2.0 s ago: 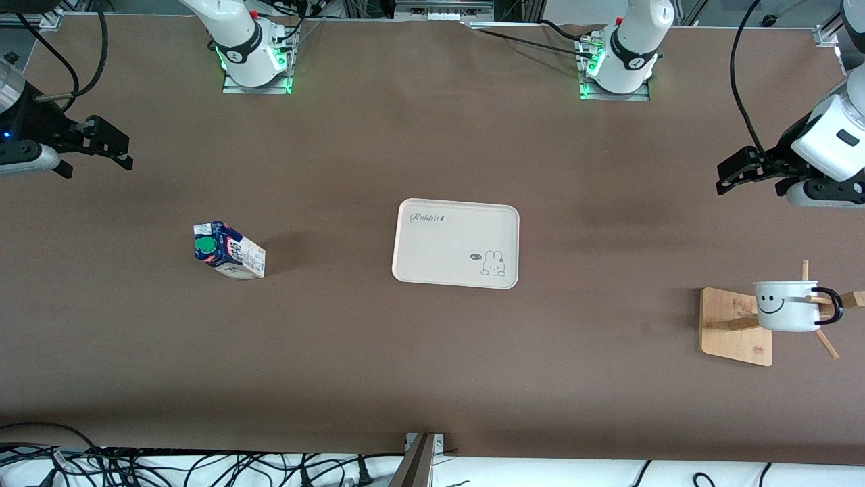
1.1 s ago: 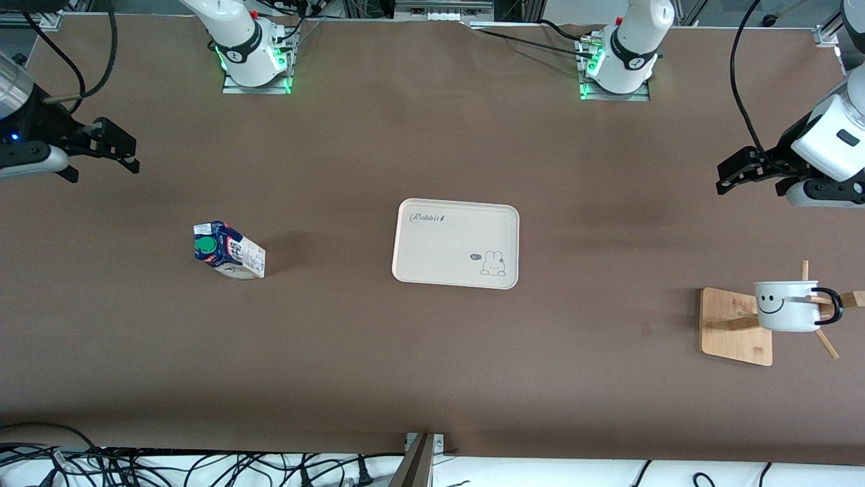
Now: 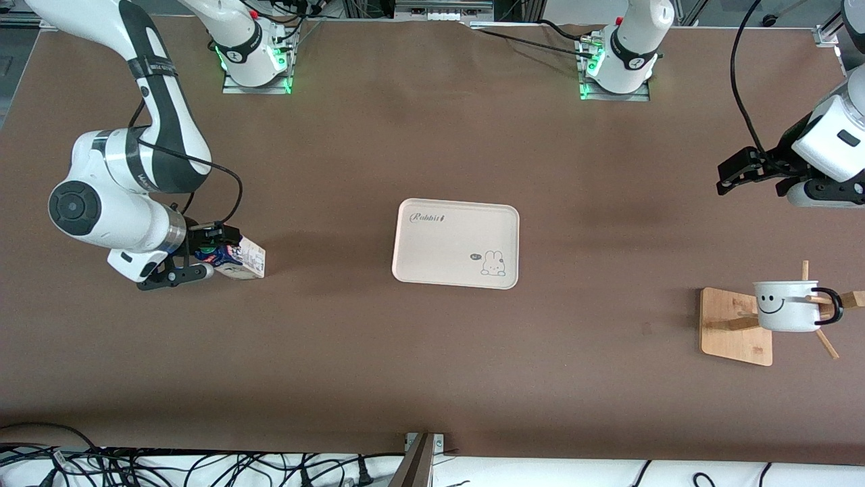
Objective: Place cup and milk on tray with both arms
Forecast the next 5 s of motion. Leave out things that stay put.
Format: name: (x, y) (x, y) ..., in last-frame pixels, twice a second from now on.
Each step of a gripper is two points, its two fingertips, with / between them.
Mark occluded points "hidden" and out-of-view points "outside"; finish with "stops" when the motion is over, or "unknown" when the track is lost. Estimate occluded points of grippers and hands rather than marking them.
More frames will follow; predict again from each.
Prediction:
blue and white milk carton: (230, 252) (231, 254) (268, 253) (317, 248) (367, 242) (417, 236) stops
robot's left gripper: (721, 190)/(775, 191) (721, 190)/(775, 191) (721, 190)/(775, 191) (721, 190)/(775, 191) (721, 190)/(775, 191) (721, 190)/(775, 191) (721, 190)/(775, 191) (721, 190)/(776, 191) (715, 203)/(769, 205) (712, 236)/(764, 238) (736, 265)/(786, 261)
robot's right gripper: (195, 250)/(234, 242) (212, 246)/(227, 243) (246, 240)/(258, 238) (382, 212)/(394, 211) (414, 218)/(426, 218) (413, 221)/(426, 220) (401, 222)/(435, 222) (354, 231)/(397, 231) (229, 194)/(280, 190) (134, 166)/(184, 158) (105, 162)/(157, 152)

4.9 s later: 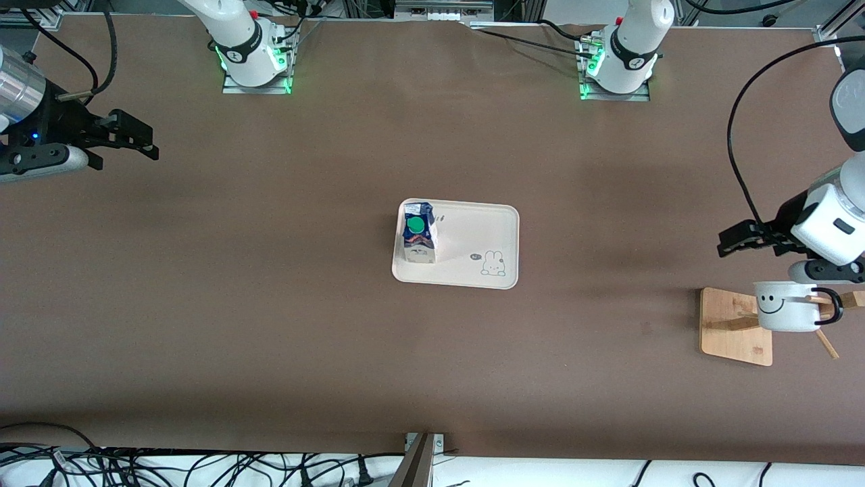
white smiley cup: (792, 306) (792, 306) (792, 306) (793, 307) (794, 311) (796, 313) (778, 301) (728, 251) (665, 208) (602, 184) (553, 186)
robot's left gripper: (723, 253)/(774, 252) (748, 265)/(795, 259) (754, 276)/(782, 263) (762, 300)/(778, 291) (766, 299)/(772, 296) (768, 298)/(770, 296) (752, 284)/(754, 283) (706, 225)/(709, 225) (653, 168)/(657, 168) (592, 150)/(596, 150) (541, 160)/(544, 161)

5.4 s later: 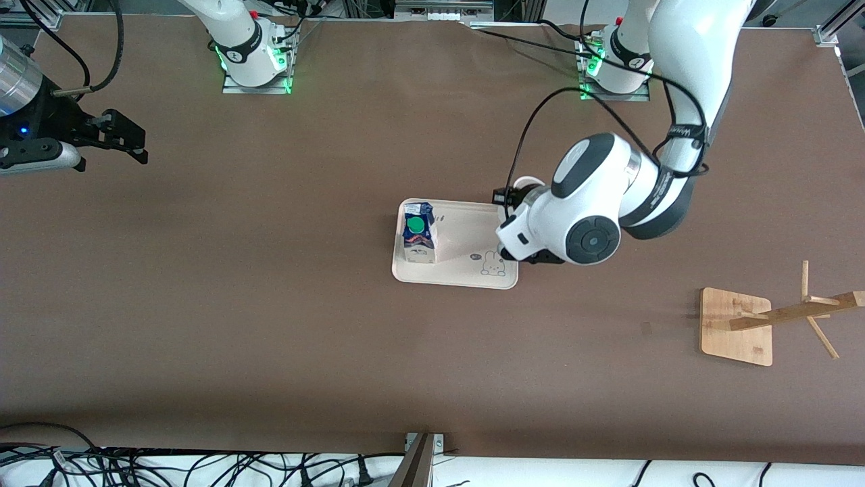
white smiley cup: (528, 199) hidden hidden hidden (503, 226) stops
robot's left gripper: (511, 191)/(514, 191) (491, 213)/(494, 213) (485, 216)/(487, 216) (475, 219)/(502, 219) (493, 220)/(533, 218) (591, 210)/(643, 214) (695, 203)/(756, 209) (705, 170)/(760, 172) stops

